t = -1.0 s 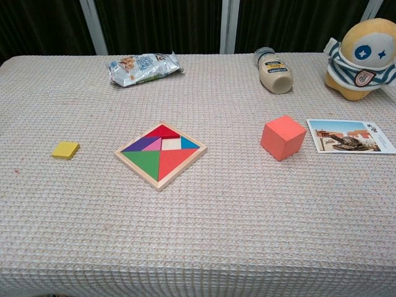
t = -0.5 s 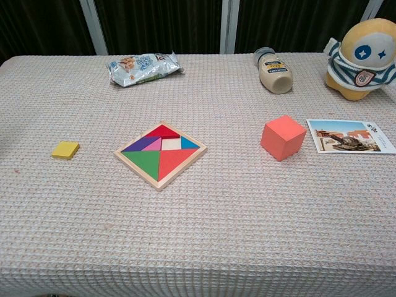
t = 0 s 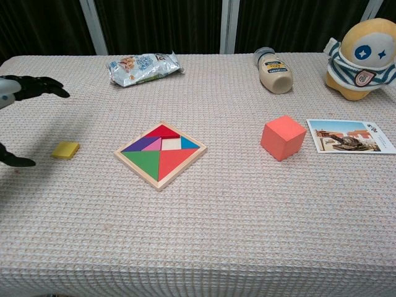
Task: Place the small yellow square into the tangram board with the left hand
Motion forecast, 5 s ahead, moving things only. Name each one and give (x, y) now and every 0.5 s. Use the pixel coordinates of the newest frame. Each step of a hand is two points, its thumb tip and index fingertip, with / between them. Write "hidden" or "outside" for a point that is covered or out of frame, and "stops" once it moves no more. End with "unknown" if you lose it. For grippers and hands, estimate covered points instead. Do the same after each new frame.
small yellow square tile: (66, 150) (66, 150) (66, 150) (66, 150) (66, 150) (67, 149) (78, 143) (111, 132) (138, 131) (153, 138) (162, 141)
left robot hand: (34, 163)/(68, 96) (63, 164)/(93, 112) (62, 167)/(84, 127) (61, 166)/(75, 137) (61, 161)/(72, 140) (61, 158)/(70, 140) (72, 151)/(81, 133) (106, 141)/(112, 123) (134, 140)/(136, 123) (150, 146)/(151, 129) (159, 149)/(160, 132)

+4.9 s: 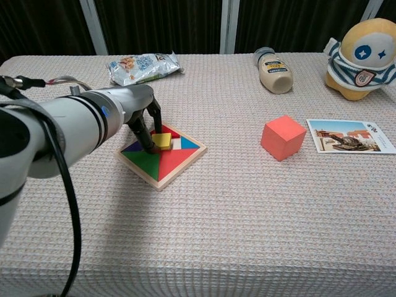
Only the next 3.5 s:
small yellow square tile: (161, 141) (165, 140) (168, 139) (170, 139) (170, 139) (170, 139) (170, 142) (171, 143)
left robot hand: (158, 150)/(159, 132) (163, 148)/(163, 131) (166, 147)/(166, 131) (167, 144)/(170, 115) (167, 142)/(171, 111) (161, 145)/(166, 124) (160, 141)/(165, 123) (140, 126)/(148, 97)

